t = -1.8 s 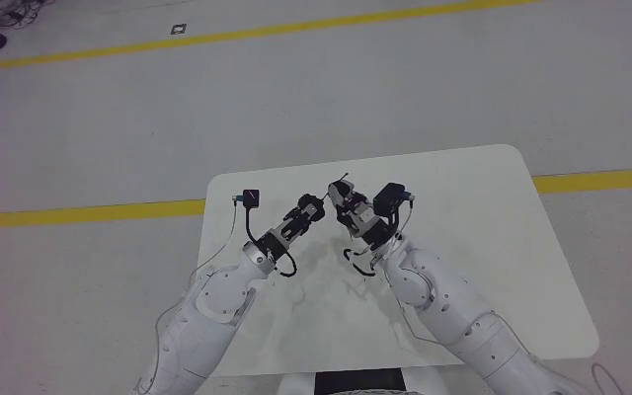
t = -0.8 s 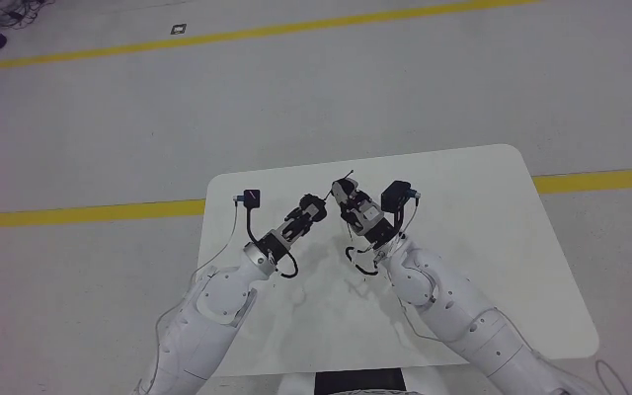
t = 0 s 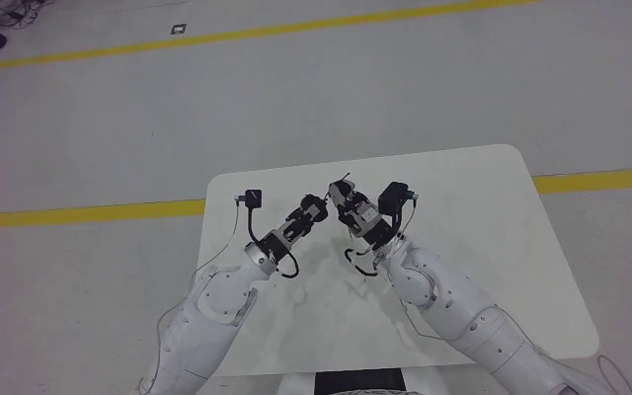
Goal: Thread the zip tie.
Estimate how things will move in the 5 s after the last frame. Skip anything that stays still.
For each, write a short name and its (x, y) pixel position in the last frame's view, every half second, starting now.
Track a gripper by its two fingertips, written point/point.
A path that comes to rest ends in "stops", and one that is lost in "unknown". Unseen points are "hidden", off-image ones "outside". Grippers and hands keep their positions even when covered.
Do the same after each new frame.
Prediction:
black zip tie: (335, 187) (339, 184) (342, 182) (342, 182) (342, 182) (342, 182) (342, 182) (342, 182) (342, 182) (344, 182) (349, 182)
robot's right gripper: (331, 184)/(331, 184) (337, 180)/(337, 180) (337, 181)/(337, 180) (337, 181)/(337, 180) (337, 181)/(337, 180) (337, 181)/(337, 180) (337, 181)/(337, 180) (337, 181)/(337, 180) (337, 181)/(337, 180) (337, 181)/(337, 180) (346, 181)/(346, 180)

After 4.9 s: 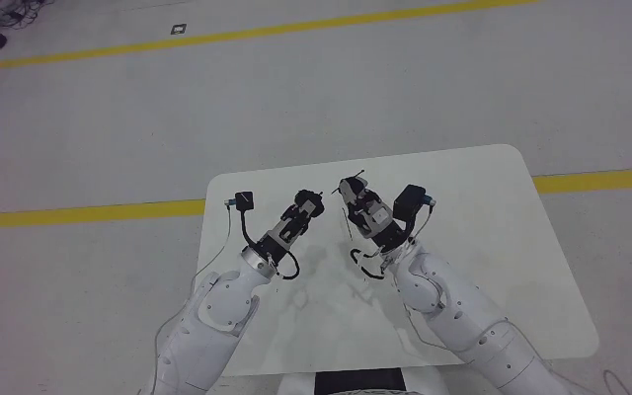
black zip tie: (348, 182) (354, 185) (341, 180) (342, 181) (340, 181) (339, 182) (338, 183) (339, 184) (338, 183) stops

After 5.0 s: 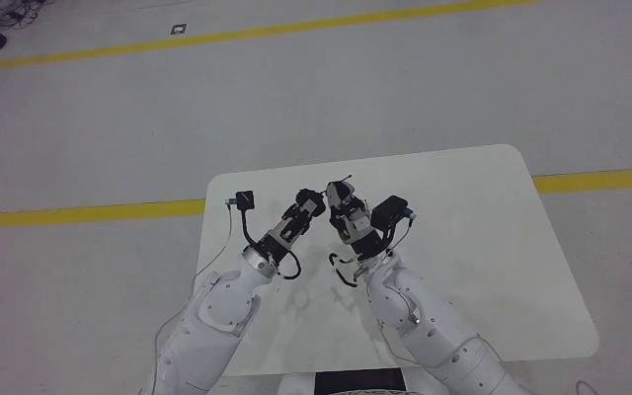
black zip tie: (334, 186) (332, 187) (332, 187) (332, 185) (331, 182) (332, 178) (326, 170) (325, 168) (324, 168) stops
robot's right gripper: (330, 183)/(331, 182) (328, 185)/(328, 185) (328, 185)/(329, 185) (316, 201)/(355, 178) (348, 213)/(402, 180) (355, 209)/(415, 176) (340, 218)/(399, 174) (335, 213)/(394, 170) (322, 207)/(372, 167) (324, 194)/(351, 173) (323, 192)/(344, 176)

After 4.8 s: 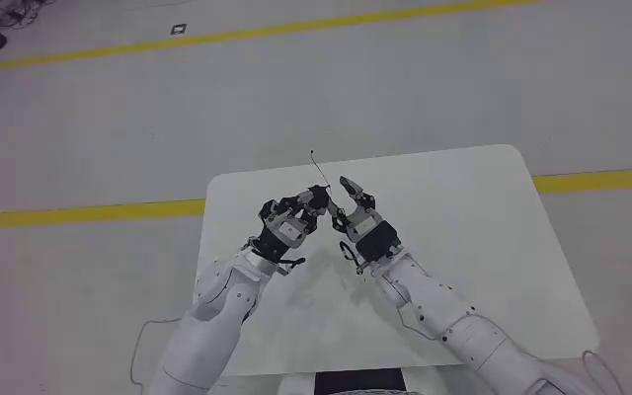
black zip tie: (320, 170) (320, 170) (320, 171) (320, 171) (315, 175) (329, 172) (331, 185) (331, 197) (329, 200) (330, 200) (338, 197)
robot's right gripper: (322, 193)/(345, 175) (325, 191)/(342, 177) (323, 191)/(339, 179) (325, 188)/(334, 180) (329, 184)/(330, 183) (328, 187)/(329, 186) (329, 197)/(329, 197) (328, 209)/(329, 208) (325, 213)/(325, 212) (328, 213)/(329, 213) (357, 217)/(409, 185)

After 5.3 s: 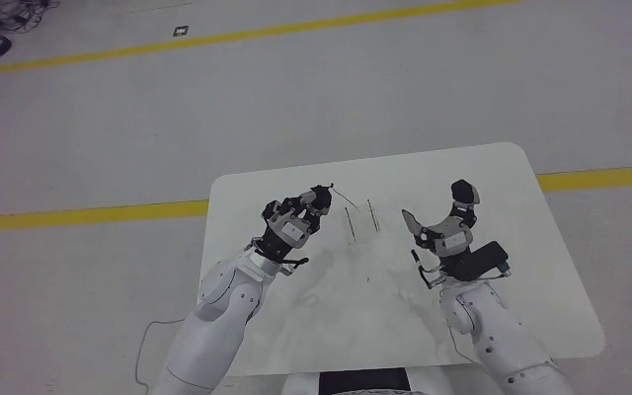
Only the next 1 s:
robot's right gripper: (399, 214)/(464, 181) (412, 213)/(477, 182) (443, 199)/(505, 178)

